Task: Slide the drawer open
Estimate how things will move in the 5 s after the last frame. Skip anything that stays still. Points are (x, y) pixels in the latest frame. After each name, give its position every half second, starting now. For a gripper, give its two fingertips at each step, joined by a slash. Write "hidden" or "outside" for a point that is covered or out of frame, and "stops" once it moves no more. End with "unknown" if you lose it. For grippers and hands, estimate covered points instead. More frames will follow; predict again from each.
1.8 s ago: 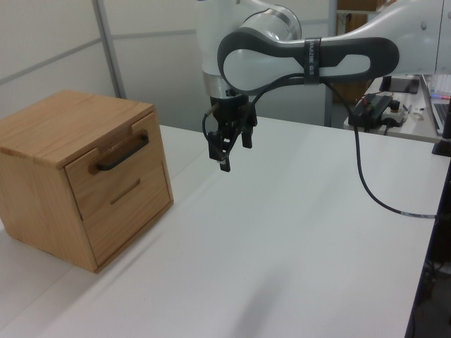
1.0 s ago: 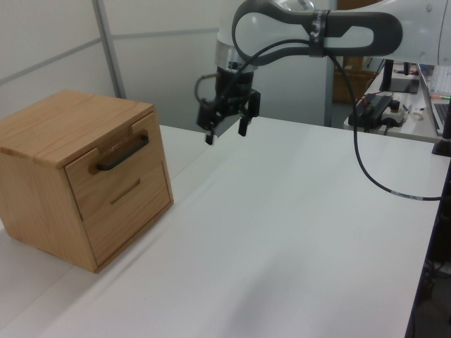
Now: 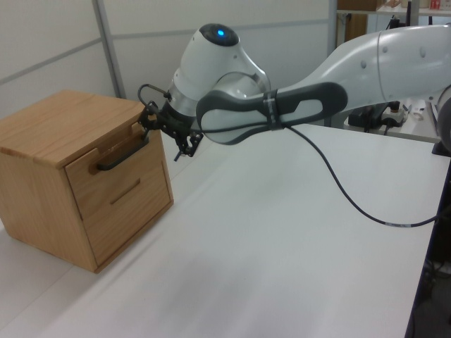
wooden drawer with black handle: (92, 158) (92, 158) (92, 158) (94, 159) (97, 161) (111, 165) (125, 170) (141, 174) (154, 178) (161, 181) (161, 181)
gripper: (176, 157)/(147, 138) (159, 159)/(136, 142) (145, 165)/(126, 152) (130, 164)/(128, 163) (132, 166)/(130, 164) (146, 170)/(143, 169) (166, 176)/(163, 175) (181, 179)/(179, 178) (198, 183)/(195, 182) (206, 186)/(203, 185) (221, 189)/(198, 180)

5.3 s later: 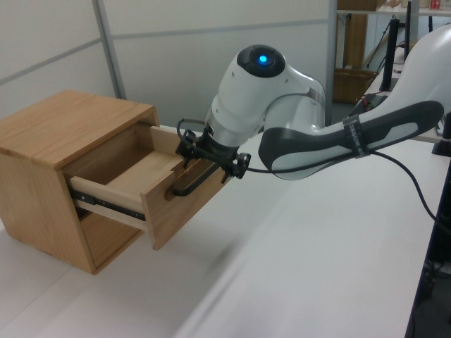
gripper: (222, 178)/(187, 164) (231, 171)/(192, 173) (261, 161)/(240, 185) (280, 152)/(265, 177) (283, 147)/(266, 170) (280, 144)/(263, 167) (280, 143)/(263, 166) (281, 139)/(265, 161) (278, 139)/(261, 161) (276, 142)/(259, 165) (275, 142)/(259, 165)

